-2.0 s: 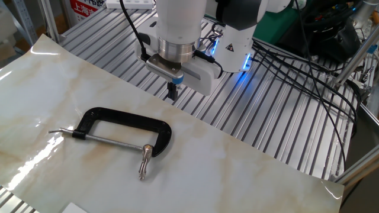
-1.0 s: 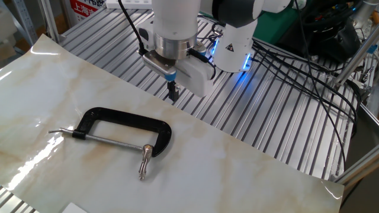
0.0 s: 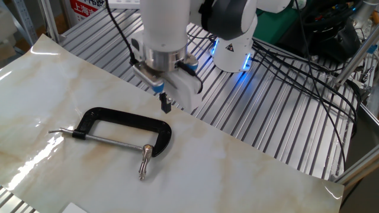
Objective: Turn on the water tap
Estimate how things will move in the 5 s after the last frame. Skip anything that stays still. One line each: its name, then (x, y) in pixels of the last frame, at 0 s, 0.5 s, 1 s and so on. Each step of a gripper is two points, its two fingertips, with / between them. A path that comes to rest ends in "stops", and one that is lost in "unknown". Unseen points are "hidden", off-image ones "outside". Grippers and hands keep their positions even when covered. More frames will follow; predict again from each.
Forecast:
gripper: (165, 112)/(165, 112) (157, 120)/(157, 120) (152, 124)/(152, 124) (152, 124)/(152, 124) (152, 124)/(152, 124) (152, 124)/(152, 124) (147, 126)/(147, 126) (143, 129)/(143, 129) (140, 138)/(140, 138) (139, 145)/(139, 145) (138, 152)/(138, 152)

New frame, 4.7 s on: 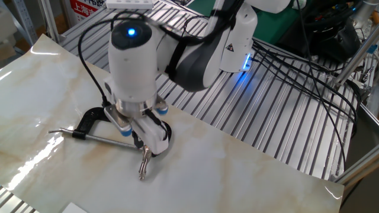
gripper: (139, 145)/(139, 145) (137, 153)/(137, 153) (135, 157)/(135, 157) (134, 160)/(134, 160) (134, 162)/(134, 162) (136, 163)/(136, 163) (137, 164)/(137, 164) (145, 164)/(145, 164) (147, 163)/(147, 163) (152, 162)/(152, 162) (157, 160)/(157, 160)

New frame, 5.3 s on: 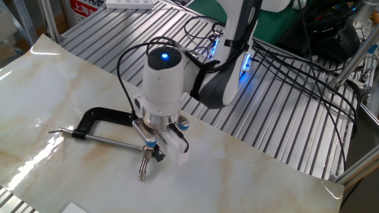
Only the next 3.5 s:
gripper: (159, 159)/(159, 159) (161, 158)/(161, 158) (161, 156)/(161, 156) (162, 155)/(162, 155) (164, 152)/(164, 152) (166, 145)/(166, 145) (167, 135)/(167, 135) (165, 128)/(165, 128)

